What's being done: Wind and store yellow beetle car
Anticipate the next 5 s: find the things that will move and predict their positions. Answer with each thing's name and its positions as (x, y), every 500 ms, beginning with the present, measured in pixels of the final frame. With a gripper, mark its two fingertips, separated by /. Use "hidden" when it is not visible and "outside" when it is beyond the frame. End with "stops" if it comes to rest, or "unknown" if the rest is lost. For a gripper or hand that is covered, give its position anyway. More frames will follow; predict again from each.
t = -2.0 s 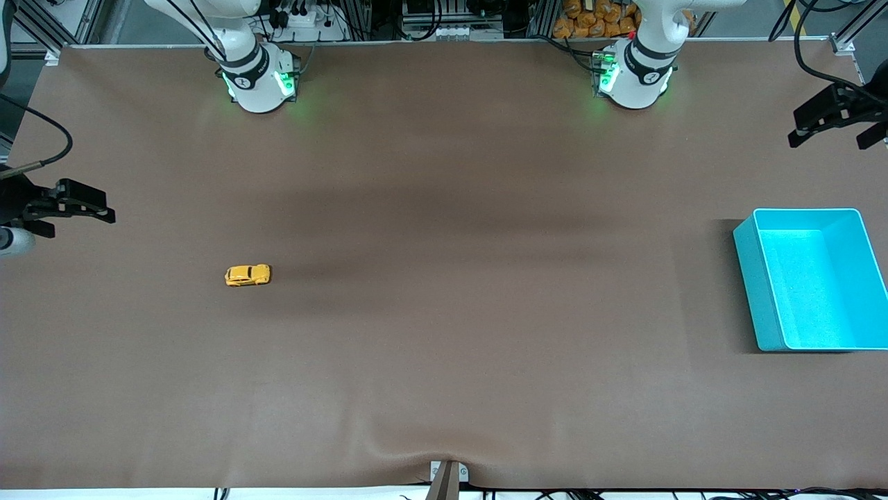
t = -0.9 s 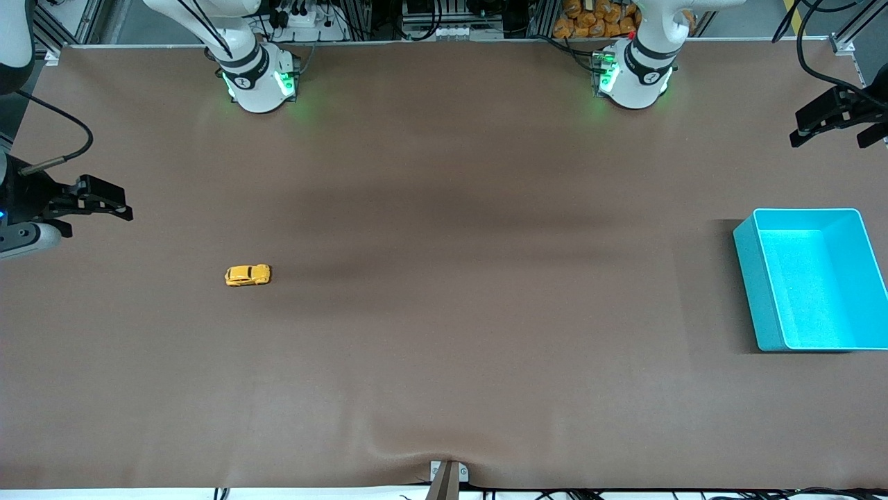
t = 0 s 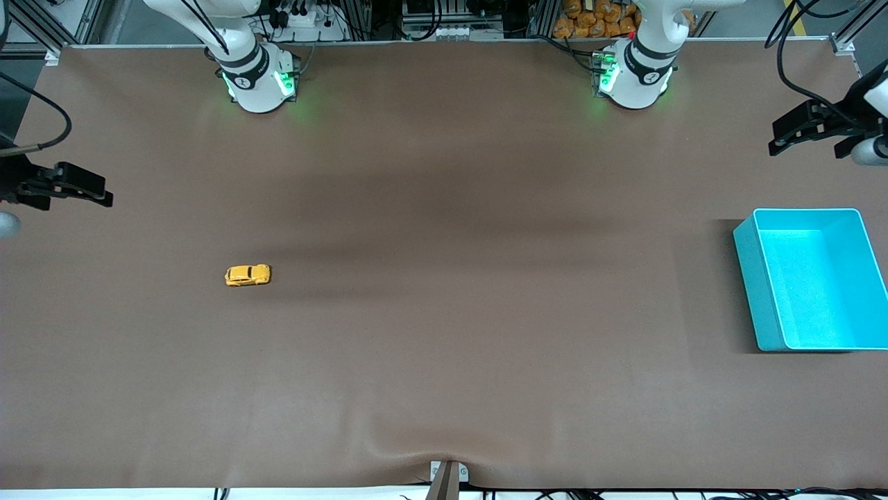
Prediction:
robot's left gripper: (773, 151)/(834, 153) (755, 155)/(816, 160) stops
robot's right gripper: (52, 204)/(109, 200) (42, 186)/(98, 185) (57, 191)/(114, 189) (56, 192)/(113, 189) (57, 192)/(114, 189) (59, 193)/(115, 191) (60, 194)/(116, 192) (65, 203)/(121, 199) (111, 259)/(161, 237) (167, 278)/(197, 245) (207, 292)/(223, 254)

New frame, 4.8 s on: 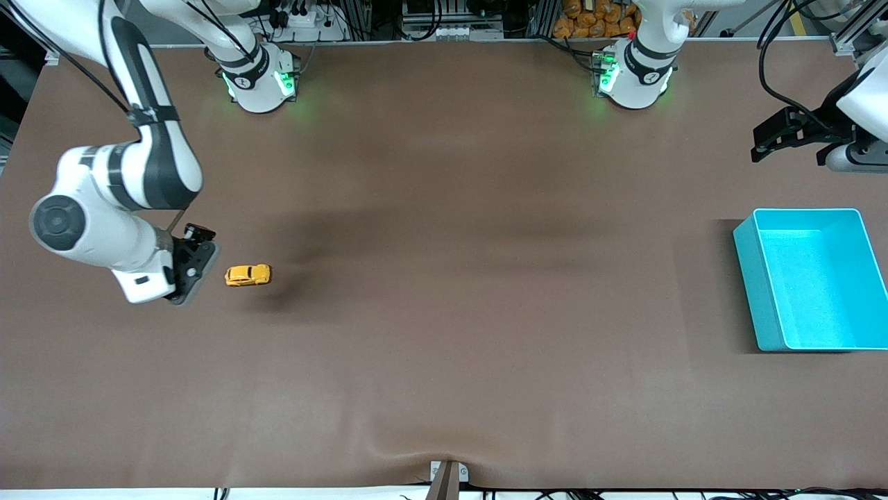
robot's right gripper: (193, 288)/(214, 251) (225, 288)/(235, 251) (233, 287)/(235, 253) (237, 285)/(239, 256) (238, 290)/(239, 264) (238, 289)/(239, 265) (240, 286)/(241, 268) stops

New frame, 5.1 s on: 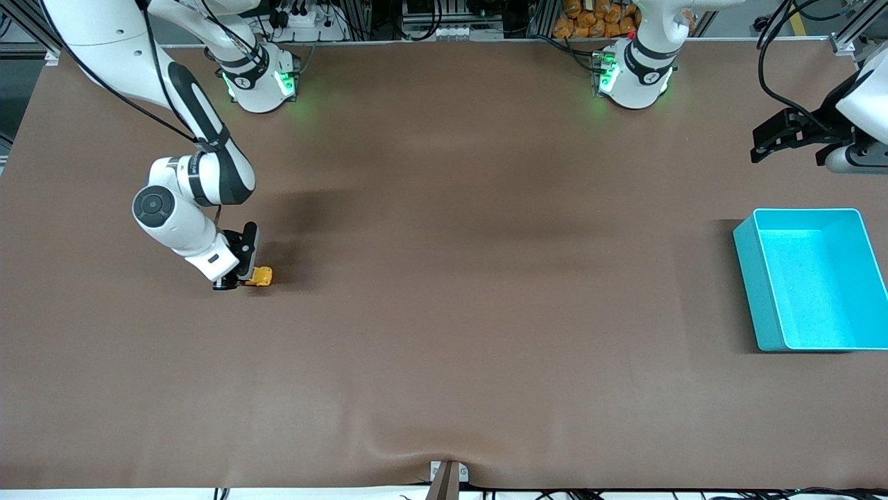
yellow beetle toy car: (250, 276) (250, 276) (250, 276) (245, 276) (239, 275) (227, 275) (216, 274) (208, 273) (228, 275) (343, 283) (509, 289)
robot's right gripper: (241, 282)/(244, 267) (240, 282)/(243, 267) (240, 282)/(243, 267) (240, 282)/(243, 267) (231, 282)/(234, 267) (220, 281)/(223, 266) (205, 280)/(209, 265) (190, 279)/(194, 263) (181, 281)/(188, 250) (151, 287)/(157, 248) (151, 284)/(157, 245)

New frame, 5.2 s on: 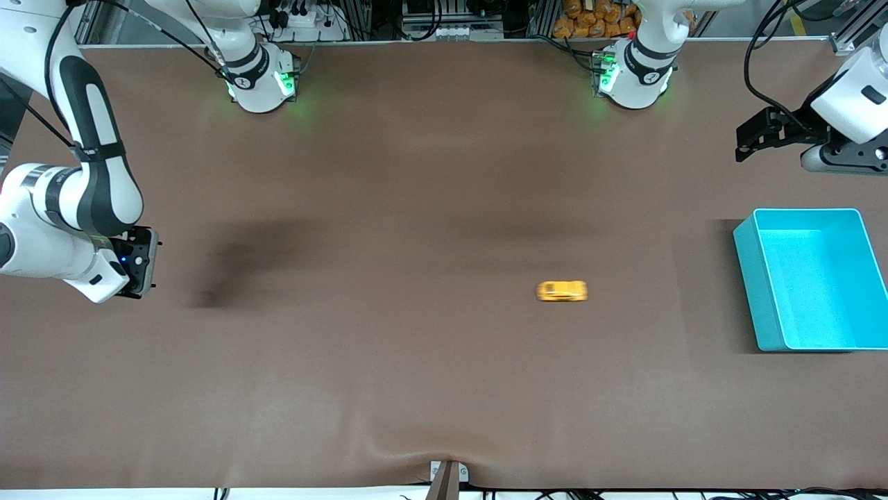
yellow beetle toy car: (562, 290) (608, 290) (654, 289) (691, 289) (691, 289) (691, 289) (691, 289) (691, 289) (691, 289) (692, 289) (703, 282)
robot's left gripper: (740, 156)/(800, 161) (727, 182)/(781, 173) (714, 225)/(750, 198) (732, 259)/(743, 218) (730, 284)/(727, 243) (706, 285)/(699, 249) (699, 293)/(691, 258) (699, 299)/(690, 265) (694, 299)/(689, 277) (690, 304)/(685, 287) (702, 292)/(701, 274)
robot's right gripper: (151, 284)/(157, 245) (136, 284)/(146, 243) (89, 262)/(116, 217) (62, 210)/(103, 169) (51, 190)/(98, 154) (57, 170)/(110, 142) (55, 167)/(110, 145) (50, 170)/(108, 157) (59, 169)/(116, 161) (62, 156)/(118, 149) (58, 156)/(114, 149)

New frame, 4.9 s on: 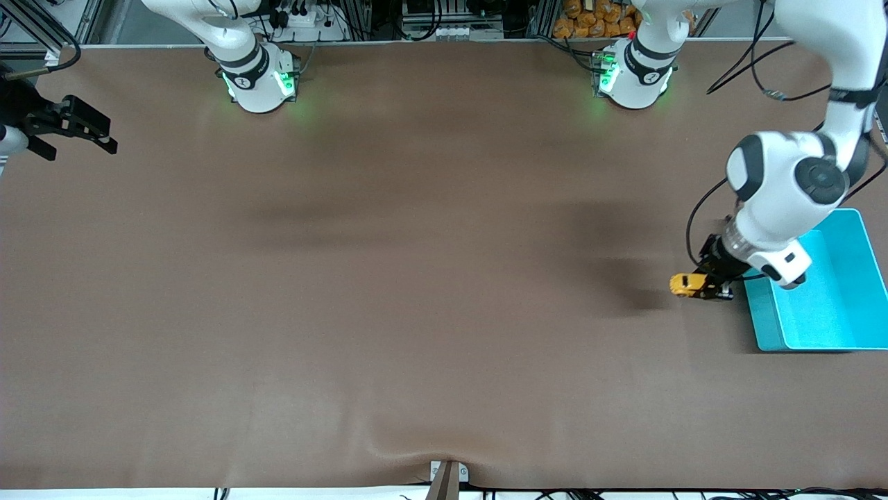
yellow beetle toy car: (695, 285) (756, 265) (821, 255) (821, 264) (815, 274) (808, 283) (798, 283) stops
robot's left gripper: (698, 296)/(696, 278) (752, 274)/(758, 257) (815, 260)/(830, 249) (814, 258)/(834, 255) (813, 276)/(832, 276) (798, 284)/(816, 283) (787, 283)/(803, 283) (789, 286)/(823, 286) (809, 280)/(854, 282) (760, 255)/(811, 256) (730, 199)/(789, 201)

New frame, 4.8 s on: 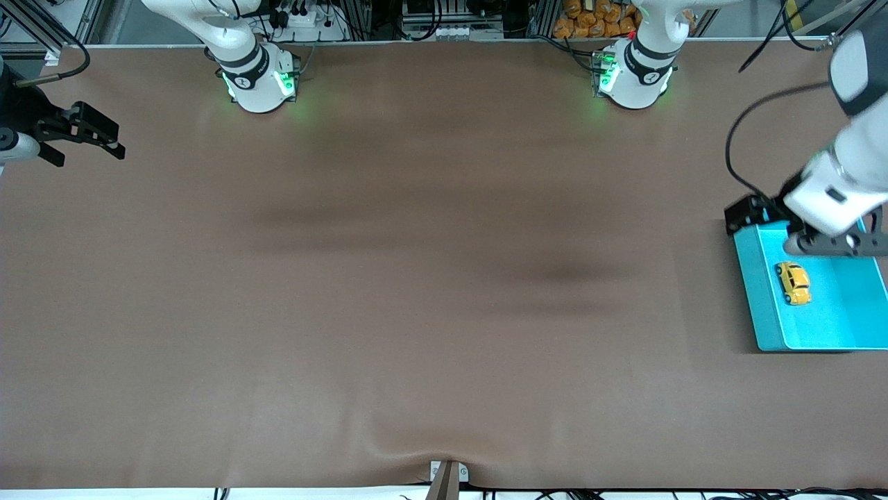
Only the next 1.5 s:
robot's left gripper: (731, 230)/(786, 231) (744, 161)/(805, 164) (738, 144)/(798, 150) (739, 141)/(800, 146)

